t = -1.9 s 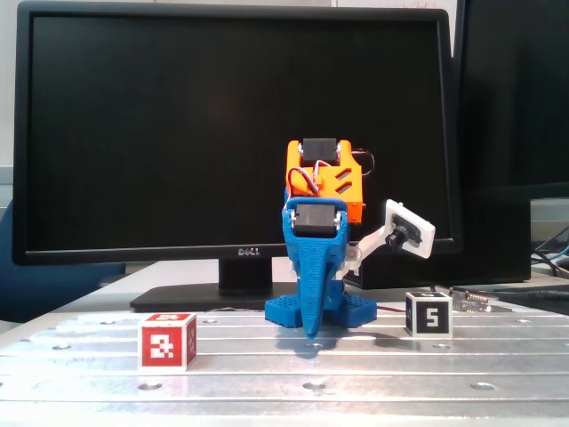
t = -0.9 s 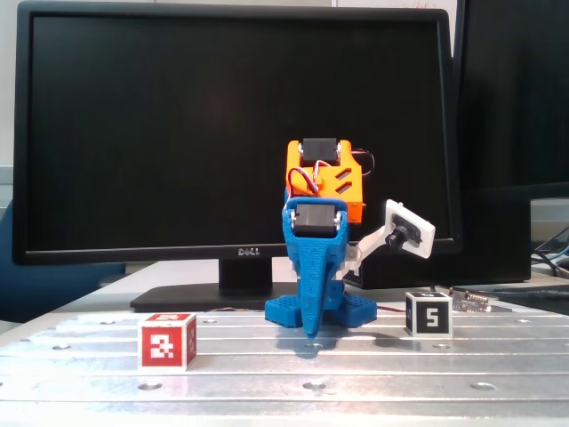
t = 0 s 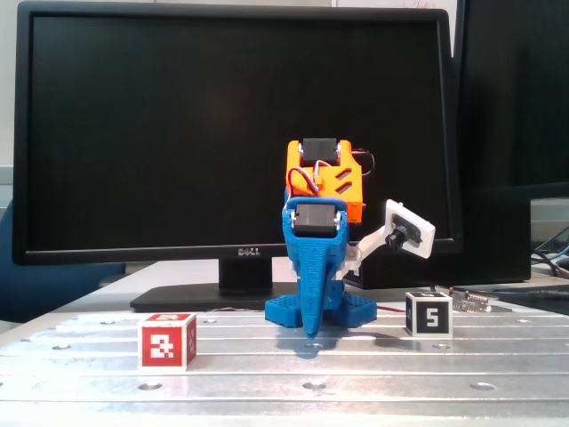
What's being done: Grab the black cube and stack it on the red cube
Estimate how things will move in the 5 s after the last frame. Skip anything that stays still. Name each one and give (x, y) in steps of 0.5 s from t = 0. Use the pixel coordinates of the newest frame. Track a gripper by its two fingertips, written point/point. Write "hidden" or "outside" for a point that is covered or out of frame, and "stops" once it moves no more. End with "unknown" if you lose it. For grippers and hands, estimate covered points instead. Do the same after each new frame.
blue gripper: (312, 331)/(311, 336) (312, 331)/(311, 336) (312, 330)/(311, 336) (309, 311)/(308, 315) (313, 267)/(312, 271) (373, 256)/(379, 256) (399, 275)/(409, 275) (409, 284)/(437, 285) (414, 283)/(463, 287) (404, 282)/(467, 286) (395, 286)/(468, 291)

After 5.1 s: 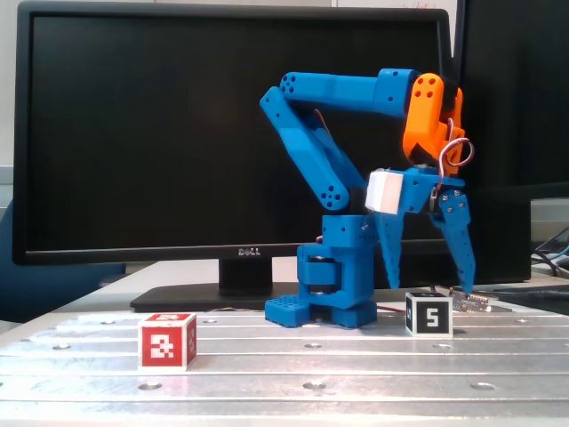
black cube: (429, 315) (429, 315) (429, 315) (429, 315) (429, 315) (429, 315) (429, 315) (427, 315) (426, 314) (441, 283) (417, 257)
blue gripper: (394, 287)/(468, 292) (394, 299)/(468, 303) (397, 304)/(470, 308) (400, 308)/(472, 310) (401, 313)/(474, 315) (402, 317)/(477, 319) (402, 318)/(463, 323) (403, 317)/(456, 323) (405, 316)/(452, 322) (417, 289)/(468, 290) (388, 260)/(444, 260)

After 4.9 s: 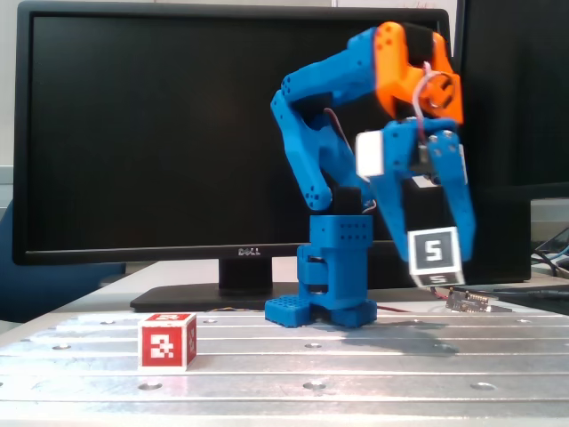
black cube: (436, 257) (345, 258) (270, 267) (199, 264) (167, 275) (168, 277) (169, 280) (169, 282) (169, 283) (173, 291) (172, 293)
blue gripper: (406, 260)/(465, 260) (313, 261)/(358, 261) (251, 264)/(266, 270) (194, 262)/(183, 267) (164, 272)/(151, 279) (165, 276)/(151, 283) (166, 280)/(152, 288) (166, 282)/(151, 290) (165, 283)/(150, 291) (168, 292)/(153, 302) (167, 298)/(151, 308)

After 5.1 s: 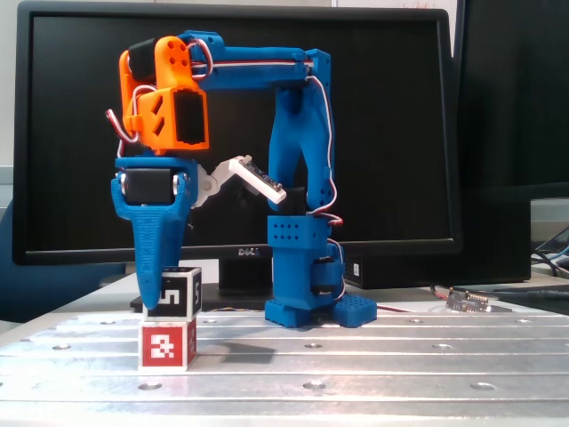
blue gripper: (166, 299)/(150, 309) (159, 299)/(141, 309) (160, 300)/(143, 310) (160, 300)/(143, 310) (159, 300)/(131, 302) (156, 254)/(124, 245) (180, 224)/(157, 215) (224, 213)/(217, 211) (279, 262)/(276, 269) (285, 289)/(283, 295) (288, 302)/(286, 308)

